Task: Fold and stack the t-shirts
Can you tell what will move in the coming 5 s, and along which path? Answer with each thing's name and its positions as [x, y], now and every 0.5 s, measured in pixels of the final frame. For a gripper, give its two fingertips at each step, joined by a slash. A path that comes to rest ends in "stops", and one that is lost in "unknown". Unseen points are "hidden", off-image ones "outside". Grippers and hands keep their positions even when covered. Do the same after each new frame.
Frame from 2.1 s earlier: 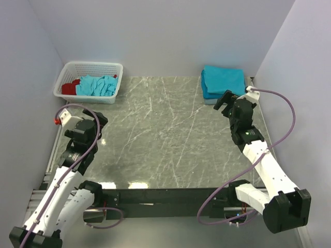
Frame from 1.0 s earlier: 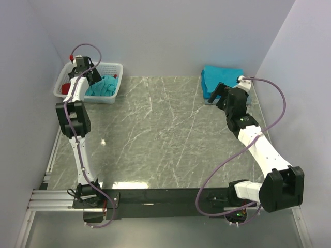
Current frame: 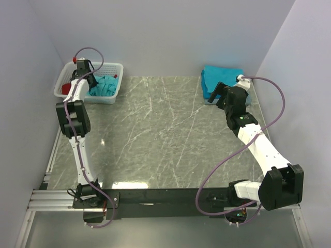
turquoise t-shirt: [97, 86] [95, 79] [90, 61] [111, 61] [157, 98] [163, 135] [163, 135] [163, 135] [164, 122] [166, 96] [164, 90]
robot's left gripper: [93, 85]/[93, 85] [88, 62]/[88, 62] [80, 35]/[81, 35] [113, 27]/[113, 27] [136, 55]/[148, 54] [119, 109]/[135, 102] [132, 157]/[145, 150] [143, 156]/[146, 155] [144, 136]/[144, 136] [130, 60]/[130, 60] [115, 36]/[115, 36]
robot's right gripper: [212, 94]/[228, 100] [212, 94]/[228, 100] [212, 92]/[229, 98] [215, 91]/[231, 98] [219, 95]/[236, 103] [205, 104]/[221, 110] [196, 136]/[212, 138] [189, 146]/[201, 147] [190, 134]/[190, 134] [219, 62]/[219, 62] [253, 45]/[253, 45]

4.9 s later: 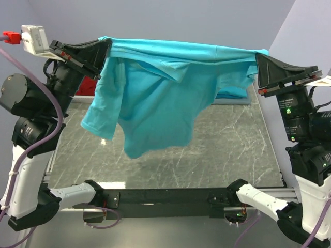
turquoise t-shirt: [164, 89] [163, 91] [172, 56] [161, 112] [161, 129] [161, 131] [160, 131] [150, 134] [148, 136] [154, 134] [163, 130]
robot's left gripper: [110, 38]/[111, 38] [123, 25]/[123, 25] [121, 22]/[121, 22] [123, 129]/[129, 128] [112, 137]/[124, 129] [135, 142]/[146, 135] [127, 142]/[138, 133] [109, 132]/[120, 121] [106, 121]/[117, 112] [123, 143]/[134, 135] [125, 139]/[137, 131]
robot's right gripper: [255, 49]/[255, 49] [221, 29]/[221, 29] [222, 24]/[222, 24] [186, 142]/[186, 142] [179, 147]/[192, 144] [174, 111]/[189, 113] [172, 122]/[186, 123] [166, 155]/[179, 153] [163, 136]/[177, 134] [172, 109]/[187, 111] [179, 122]/[193, 124]

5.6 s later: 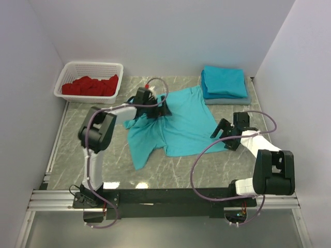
turquoise t-shirt: [174, 125] [177, 122] [178, 120] [178, 119] [178, 119] [178, 119] [177, 120] [176, 120] [175, 120] [171, 113] [167, 104]
robot's left gripper: [160, 117]/[172, 115] [166, 108]/[178, 108] [128, 116]/[143, 111] [127, 149]/[140, 142] [133, 148]/[139, 144] [137, 144]/[137, 144] [131, 141]/[131, 141] [125, 141]/[125, 141] [123, 142]/[123, 142] [121, 131]/[121, 131] [95, 84]/[95, 84]
robot's right gripper: [211, 137]/[224, 146] [219, 127]/[232, 136] [235, 113]/[245, 127] [232, 118]/[242, 132] [228, 119]/[238, 132] [227, 121]/[237, 133] [219, 137]/[229, 144] [224, 145]/[233, 151] [223, 146]/[227, 148] [225, 134]/[225, 134] [242, 86]/[242, 86]

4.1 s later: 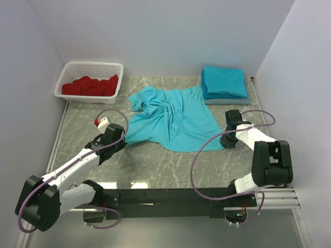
turquoise t-shirt: [175, 120] [170, 111] [166, 102] [164, 109] [163, 128] [162, 148] [163, 151] [165, 148] [164, 150] [166, 154] [166, 156]
robot's left gripper: [122, 142]/[122, 142] [119, 121]/[119, 121] [87, 77]/[87, 77] [7, 62]/[7, 62] [66, 53]/[66, 53] [130, 100]/[130, 100] [135, 93]/[135, 93] [133, 95]/[133, 95] [127, 109]/[127, 109] [121, 133]/[121, 133] [122, 144]/[122, 144]
robot's right gripper: [224, 146]/[225, 147] [227, 122]/[227, 122] [248, 80]/[248, 80] [304, 86]/[304, 86] [274, 90]/[274, 90] [221, 114]/[221, 114] [219, 101]/[219, 101] [220, 107]/[220, 107] [223, 110]/[223, 110] [224, 111]/[224, 111] [224, 114]/[225, 115]

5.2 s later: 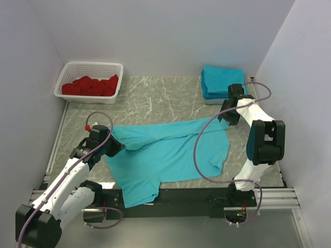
robot's left gripper: [124, 146]/[124, 146] [128, 140]/[128, 140] [128, 132]/[128, 132] [127, 135]/[127, 135] [126, 136]/[126, 136] [124, 137]/[124, 137] [123, 153]/[123, 153] [123, 170]/[129, 164] [123, 152]/[135, 140] [122, 133]/[133, 123] [115, 125]/[125, 114]
robot's right gripper: [221, 121]/[230, 125] [186, 122]/[197, 120] [148, 147]/[154, 142] [141, 150]/[147, 146] [145, 145]/[147, 145] [145, 143]/[145, 143] [151, 153]/[151, 153] [152, 163]/[157, 158] [161, 135]/[174, 130] [192, 120]/[206, 122] [195, 121]/[208, 124]

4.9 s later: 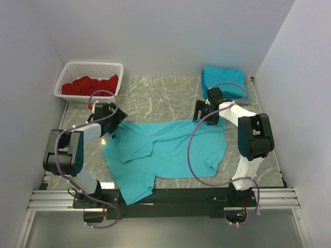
turquoise t-shirt: [162, 153] [159, 150] [159, 149] [159, 148] stops
robot's left gripper: [117, 127]/[126, 115] [113, 123]/[122, 111] [111, 121]/[121, 109] [123, 138]/[136, 129] [125, 187]/[141, 179] [122, 194]/[131, 189] [125, 193]/[125, 193] [132, 186]/[132, 186] [134, 182]/[134, 182] [134, 178]/[134, 178] [132, 178]/[132, 178]
robot's right gripper: [194, 121]/[207, 124] [197, 119]/[210, 124] [202, 115]/[214, 121] [191, 112]/[205, 115] [191, 114]/[205, 117] [189, 117]/[203, 119] [190, 145]/[204, 146] [197, 157]/[205, 158] [203, 159]/[203, 159] [200, 161]/[204, 161] [204, 164]/[206, 164]

